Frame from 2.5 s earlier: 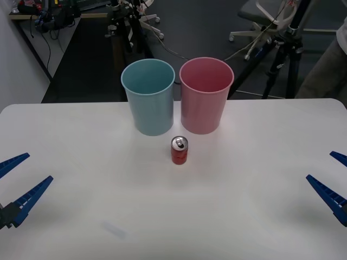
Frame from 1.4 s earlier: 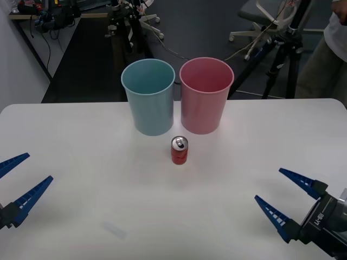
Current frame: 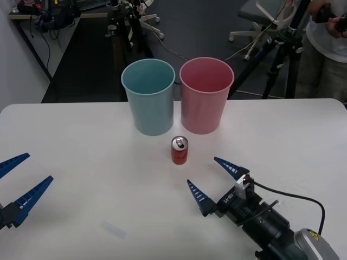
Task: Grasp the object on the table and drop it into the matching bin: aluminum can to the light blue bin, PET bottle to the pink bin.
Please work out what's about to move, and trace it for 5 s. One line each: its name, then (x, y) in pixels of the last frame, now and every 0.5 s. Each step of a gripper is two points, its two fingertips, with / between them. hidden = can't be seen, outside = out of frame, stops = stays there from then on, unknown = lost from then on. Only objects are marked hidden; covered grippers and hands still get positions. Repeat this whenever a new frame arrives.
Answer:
robot's right gripper: (190, 181)/(214, 160) (183, 169)/(208, 151) (174, 168)/(199, 150) (169, 167)/(193, 150) (166, 161)/(191, 145) (165, 157)/(191, 142) (161, 154)/(187, 139) (161, 153)/(186, 138) (170, 147)/(177, 143) (173, 146)/(175, 145) (175, 141)/(177, 140)

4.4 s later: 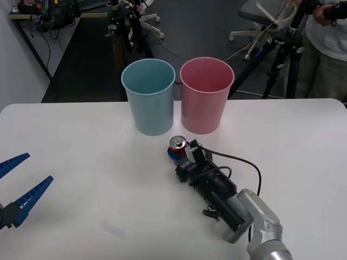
red aluminum can: (179, 151) (181, 147) (184, 145) (183, 125) (174, 89) (161, 60) (150, 46) (156, 48) (157, 47) (153, 46) (151, 45)
robot's right gripper: (173, 146)/(175, 145) (175, 141)/(176, 140) (178, 139)/(180, 137) (175, 119)/(177, 118) (167, 77)/(170, 76) (154, 53)/(157, 52) (148, 43)/(150, 42) (157, 45)/(159, 44) (156, 45)/(158, 44) (151, 44)/(153, 43) (149, 43)/(151, 42)

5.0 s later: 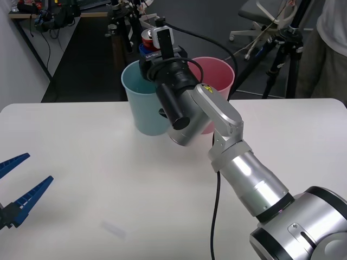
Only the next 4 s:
robot's right gripper: (149, 43)/(151, 42) (143, 45)/(156, 41) (131, 47)/(165, 38) (127, 49)/(161, 40) (125, 58)/(160, 46) (160, 78)/(190, 59) (209, 112)/(231, 88) (276, 135)/(297, 111) (321, 150)/(338, 127)

